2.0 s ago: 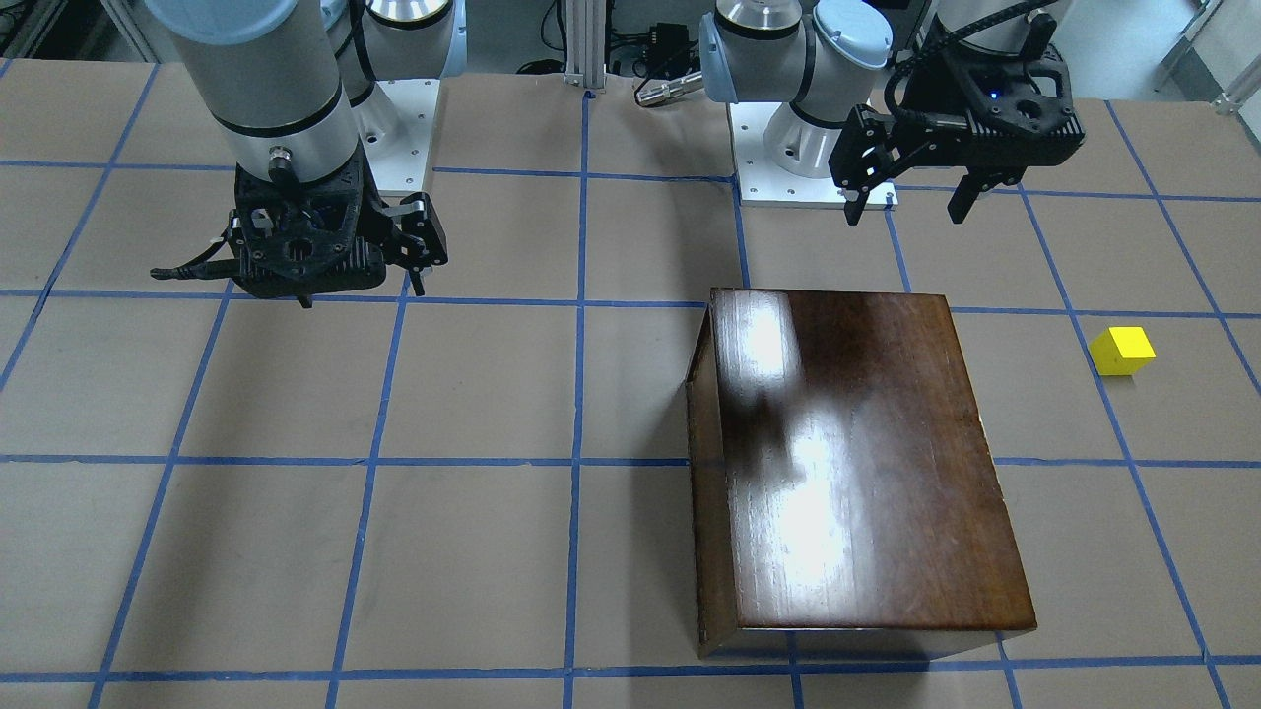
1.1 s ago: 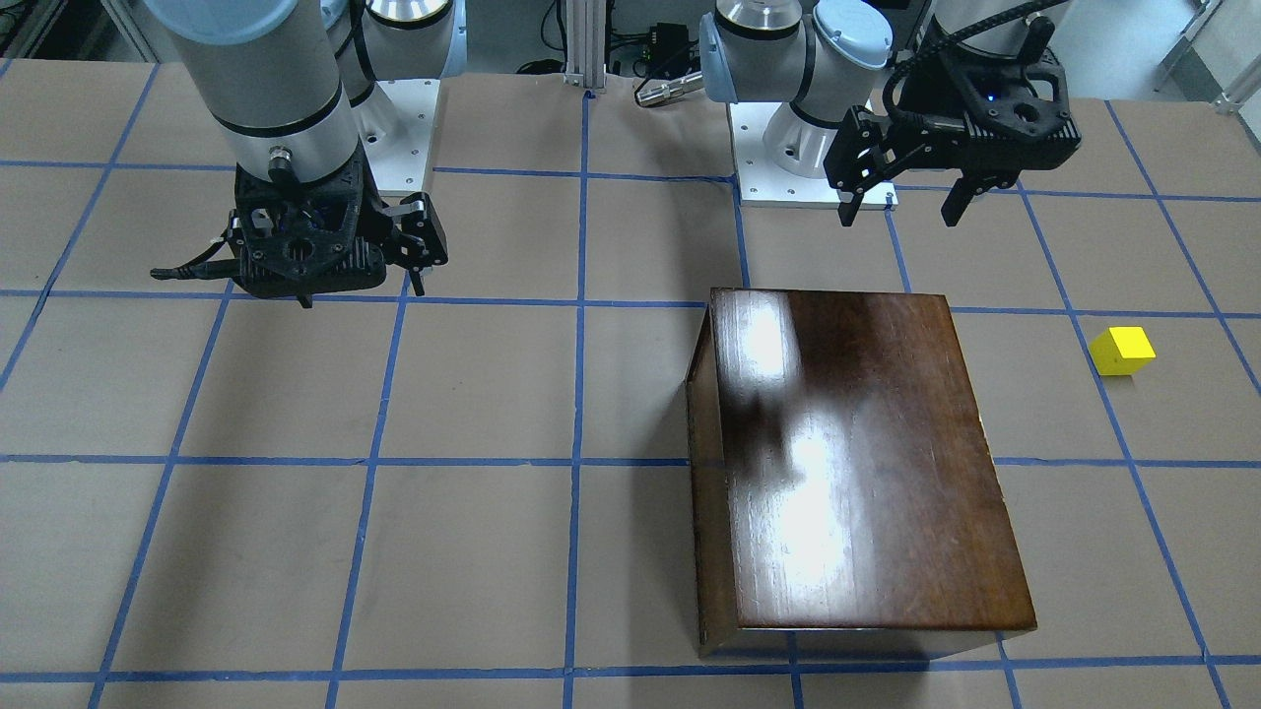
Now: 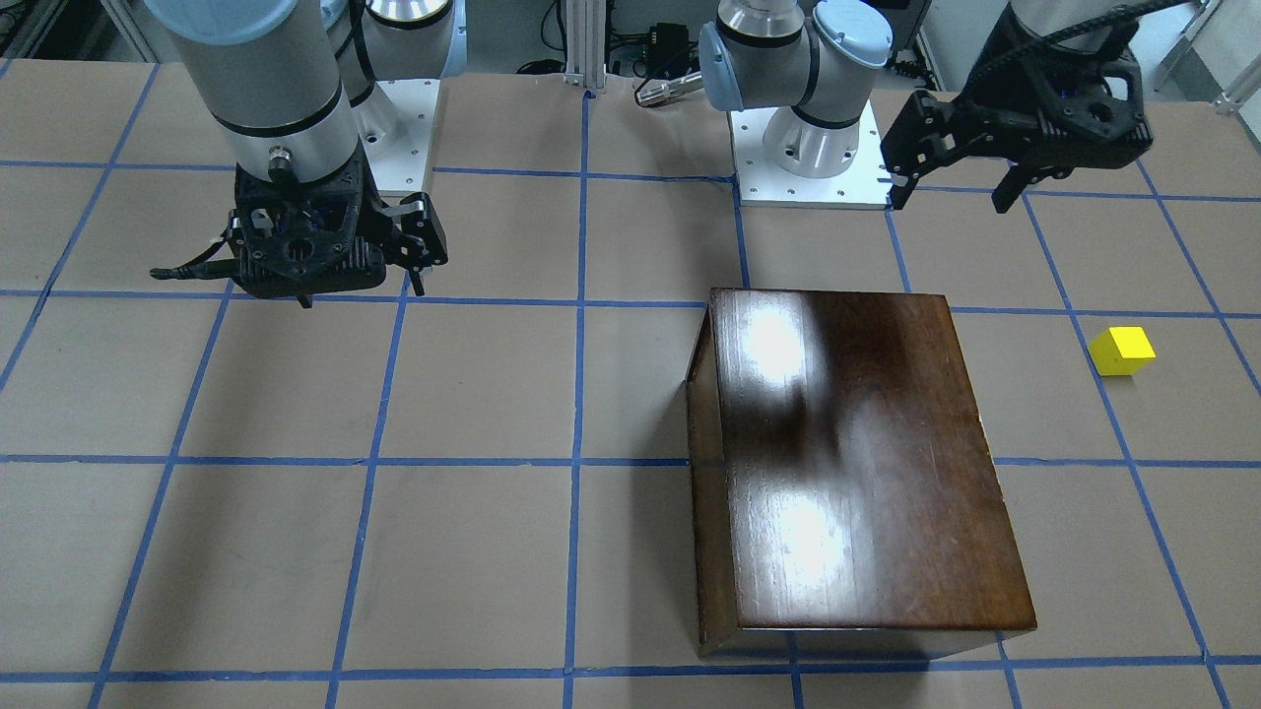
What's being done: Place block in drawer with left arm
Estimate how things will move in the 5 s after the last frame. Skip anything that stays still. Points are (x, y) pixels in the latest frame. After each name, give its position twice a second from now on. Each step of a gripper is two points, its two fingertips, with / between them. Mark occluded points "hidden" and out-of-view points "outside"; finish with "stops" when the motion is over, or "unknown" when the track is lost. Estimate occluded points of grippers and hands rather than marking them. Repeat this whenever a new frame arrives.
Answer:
robot's left gripper: (994, 208)/(900, 204) (1107, 199)/(1019, 195) (1175, 187)/(1100, 190) (1214, 223)/(1142, 224) (1232, 325)/(1169, 326) (1189, 416)/(1134, 404) (1112, 474)/(1059, 452) (1055, 495)/(1010, 472) (1024, 497)/(983, 477) (1013, 496)/(971, 476) (1025, 493)/(980, 474)

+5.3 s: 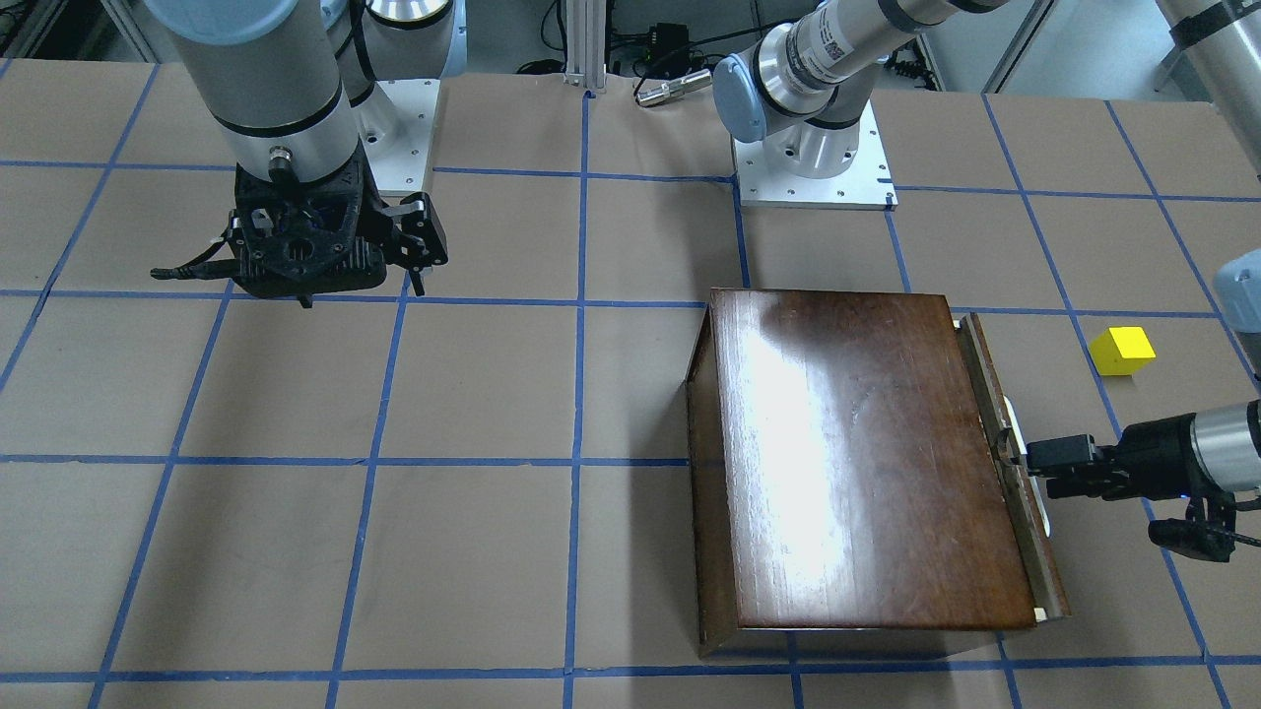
light wooden drawer with dark front: (904, 469) (922, 469) (940, 469) (957, 469) (966, 469) (978, 469) (989, 469) stops
robot's left gripper: (1042, 489)/(997, 471) (1066, 476)/(1022, 460) (1081, 465)/(1036, 450) (1093, 456)/(1048, 442) (1104, 449)/(1059, 436) (1117, 444)/(1071, 430) (1130, 434)/(1083, 420) (1148, 400)/(1097, 384) (1168, 344)/(1110, 329) (1103, 288)/(1031, 280) (974, 261)/(885, 262)

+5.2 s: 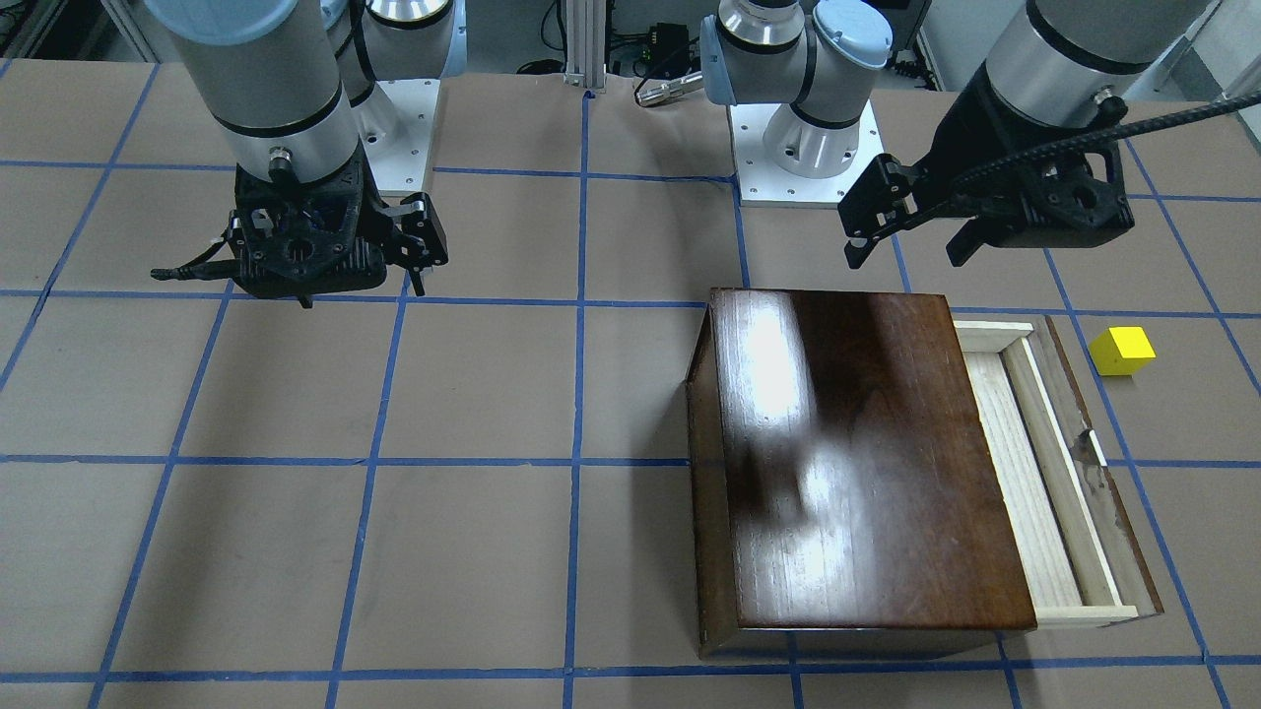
robot's left gripper: (949, 259)/(856, 260) (914, 285)/(817, 283) (917, 285)/(819, 284) (955, 287)/(855, 278) (1090, 274)/(990, 245) (1200, 267)/(1114, 219) (1228, 278)/(1164, 221) (1191, 317)/(1149, 258) (1163, 339)/(1132, 284) (1154, 356)/(1126, 302) (1142, 367)/(1115, 315)

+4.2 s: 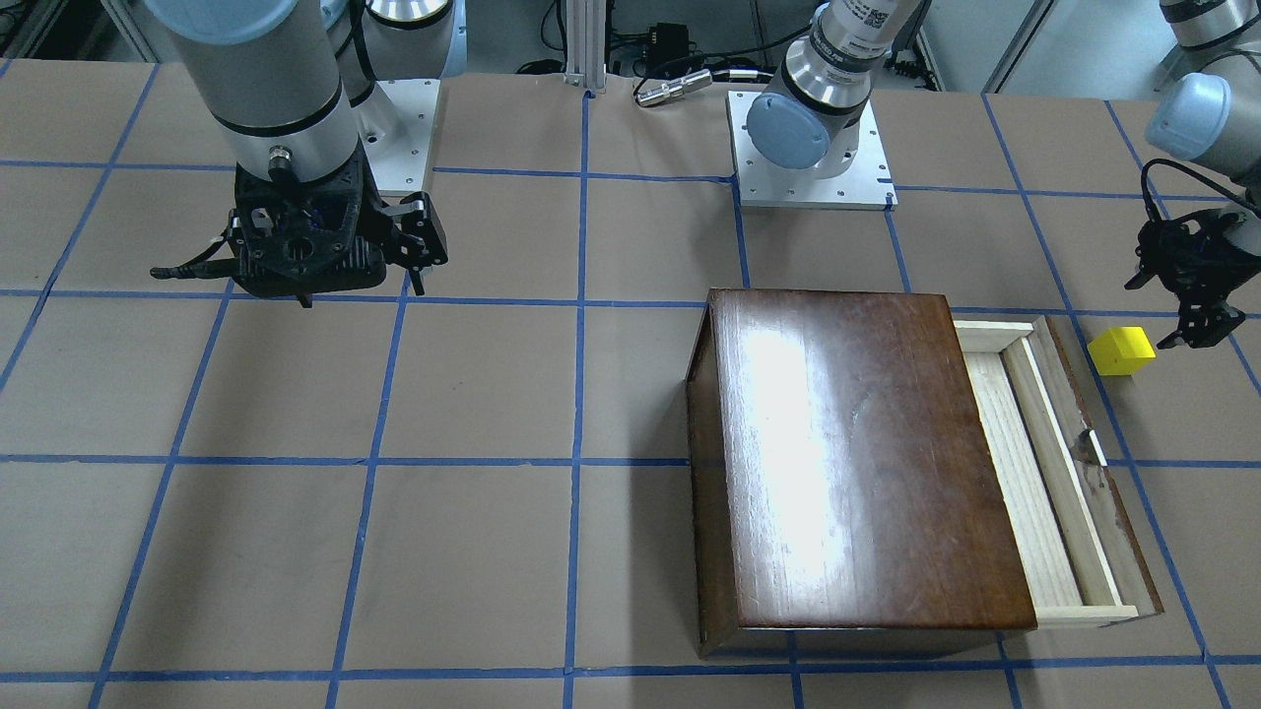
yellow block: (1121, 351) (1121, 351) (1121, 351) (1121, 351) (1120, 351) (1117, 349) (1117, 349) (1129, 344) (1173, 329) (1218, 337) (1116, 402)
robot's left gripper: (1160, 346)/(1130, 292) (1152, 359)/(1123, 306) (1138, 370)/(1112, 318) (1132, 378)/(1107, 326) (1128, 378)/(1105, 330) (1119, 371)/(1106, 341) (1119, 371)/(1105, 341) (1130, 368)/(1116, 338) (1180, 347)/(1161, 315) (1237, 364)/(1213, 325) (1133, 436)/(1109, 391)

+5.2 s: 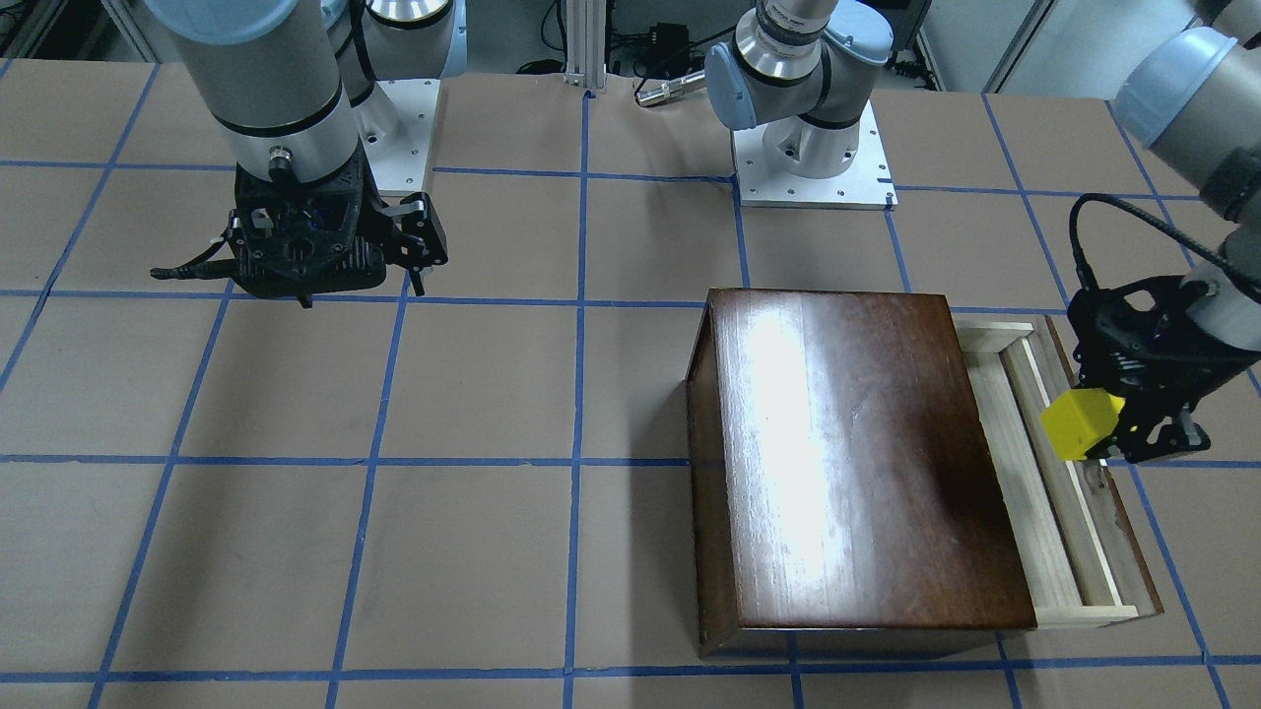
yellow block: (1082, 423) (1051, 446) (1021, 468) stops
robot's left gripper: (1095, 451)/(1072, 406) (1035, 483)/(1017, 438) (1020, 497)/(1003, 453) (1030, 500)/(1006, 442) (1055, 450)/(1019, 371) (1066, 335)/(1013, 258) (1025, 287)/(950, 224) (917, 268)/(826, 229) (850, 247)/(755, 233) (862, 244)/(766, 241) (863, 244)/(767, 241)

